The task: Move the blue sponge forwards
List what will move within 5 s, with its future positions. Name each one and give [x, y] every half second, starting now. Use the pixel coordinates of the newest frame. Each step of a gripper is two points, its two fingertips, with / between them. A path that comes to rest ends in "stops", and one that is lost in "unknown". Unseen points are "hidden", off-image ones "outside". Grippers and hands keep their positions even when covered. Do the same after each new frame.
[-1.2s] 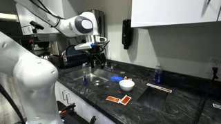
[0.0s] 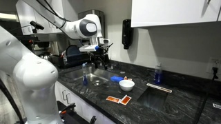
blue sponge: [117, 79] [117, 79] [117, 79] [117, 79] [117, 79] [117, 79] [117, 79] [117, 79] [117, 79] [118, 77] [118, 74]
gripper: [106, 69]/[97, 68] [113, 71]/[104, 70] [115, 72]/[106, 71] [113, 74]/[105, 73] [116, 75]/[108, 74] [117, 76]/[109, 76] [115, 77]/[107, 76] [115, 78]/[109, 78] [115, 79]/[112, 79] [114, 78]/[113, 78] [115, 70]/[115, 70]

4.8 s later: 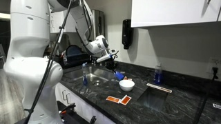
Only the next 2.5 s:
blue sponge: [119, 75] [118, 71] [116, 75] [114, 77] [111, 79] [109, 81]
gripper: [115, 73]/[114, 73] [115, 68]/[114, 68] [113, 71]/[112, 71] [113, 75]/[113, 76] [113, 77]/[112, 77] [109, 78]/[108, 79]

